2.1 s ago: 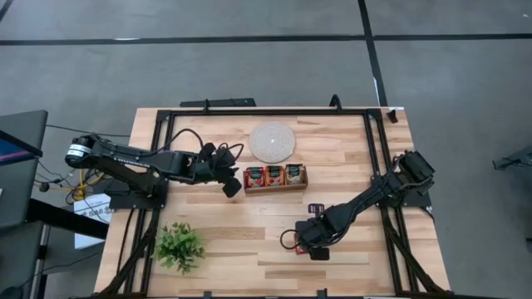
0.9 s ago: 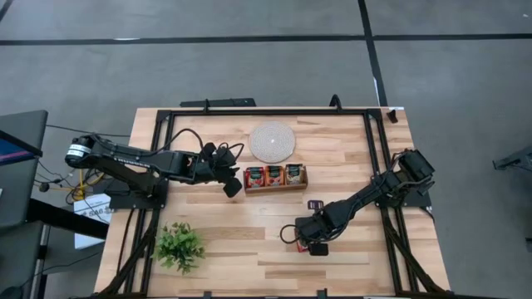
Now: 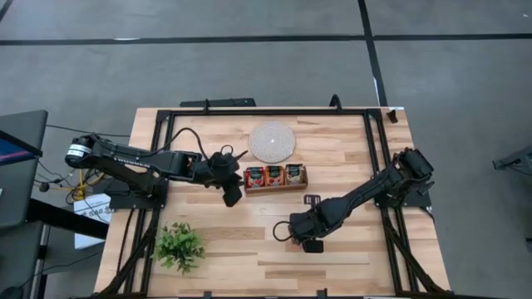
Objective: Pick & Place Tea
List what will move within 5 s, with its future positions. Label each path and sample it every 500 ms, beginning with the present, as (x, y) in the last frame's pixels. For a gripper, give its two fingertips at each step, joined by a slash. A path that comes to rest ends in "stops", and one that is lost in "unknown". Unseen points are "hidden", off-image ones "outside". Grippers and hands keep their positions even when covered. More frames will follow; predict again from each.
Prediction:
red tea packet: (299, 237) (277, 215) (272, 209) (267, 203) (263, 196) (262, 188) (258, 182) stops
robot's left gripper: (243, 177)/(245, 182) (251, 190)/(252, 194) (257, 193)/(257, 198) (262, 191)/(262, 196) (262, 192)/(262, 192) (256, 182)/(256, 182) (254, 174)/(254, 174) stops
robot's right gripper: (307, 226)/(307, 226) (287, 208)/(287, 208) (274, 192)/(274, 192) (273, 191)/(273, 191) (273, 190)/(273, 190) (280, 190)/(280, 187) (299, 192)/(300, 188) stops

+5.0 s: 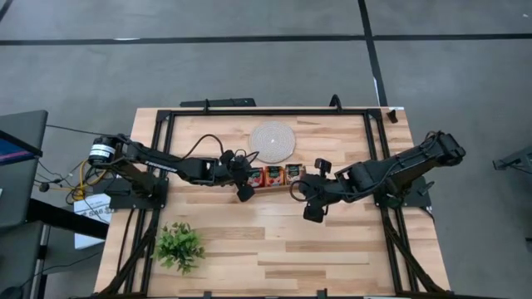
robot's left gripper: (253, 173)/(253, 173) (252, 172)/(254, 175) (253, 165)/(255, 171) (258, 166)/(261, 172) (255, 169)/(257, 174) (250, 170)/(252, 175) (249, 168)/(252, 174) (246, 161)/(249, 167) (217, 168)/(220, 174) (215, 177)/(217, 182) (216, 179)/(218, 183)
robot's right gripper: (300, 192)/(301, 188) (300, 192)/(301, 188) (300, 192)/(301, 188) (300, 192)/(301, 188) (300, 191)/(301, 187) (300, 190)/(300, 187) (300, 189)/(300, 186) (313, 182)/(314, 178) (342, 168)/(343, 164) (349, 180)/(350, 178) (350, 181)/(350, 179)

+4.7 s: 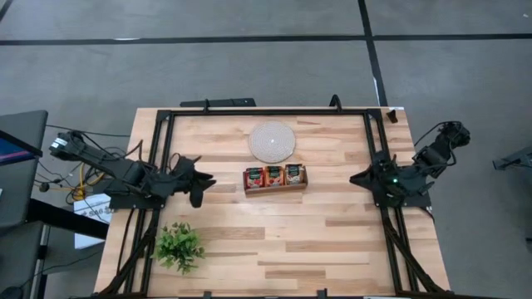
robot's left gripper: (214, 176)/(217, 181) (220, 182)/(220, 187) (206, 187)/(204, 193) (209, 193)/(207, 198) (211, 191)/(209, 197) stops
robot's right gripper: (349, 181)/(350, 179) (350, 183)/(350, 181) (365, 186)/(363, 184) (352, 201)/(350, 198) (348, 210)/(346, 207) (340, 201)/(338, 198) stops

